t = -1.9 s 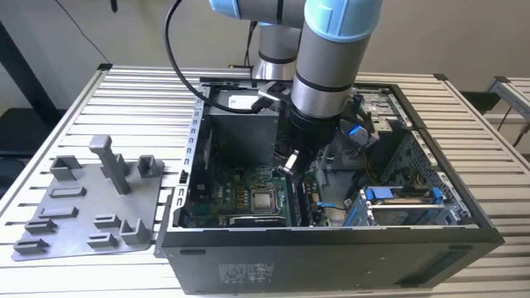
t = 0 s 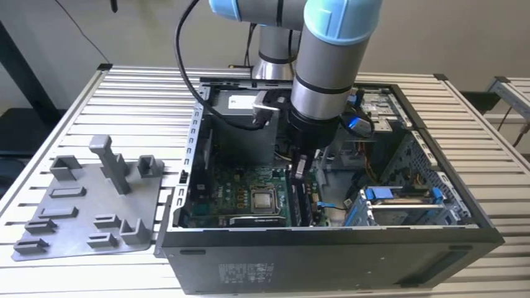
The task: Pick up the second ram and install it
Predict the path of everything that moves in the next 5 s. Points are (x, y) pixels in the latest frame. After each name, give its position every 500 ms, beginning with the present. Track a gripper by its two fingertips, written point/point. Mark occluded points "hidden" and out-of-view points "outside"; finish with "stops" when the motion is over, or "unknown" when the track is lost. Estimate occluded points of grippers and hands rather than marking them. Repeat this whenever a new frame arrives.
gripper: (297, 182)/(297, 183) (297, 183)/(297, 183) (297, 183)/(297, 183) (296, 183)/(296, 184) (296, 185)/(296, 186) (296, 187)/(296, 187) (295, 188)/(295, 189) (295, 190)/(295, 191) (296, 184)/(297, 184) (298, 177)/(298, 177) (299, 172)/(299, 172)

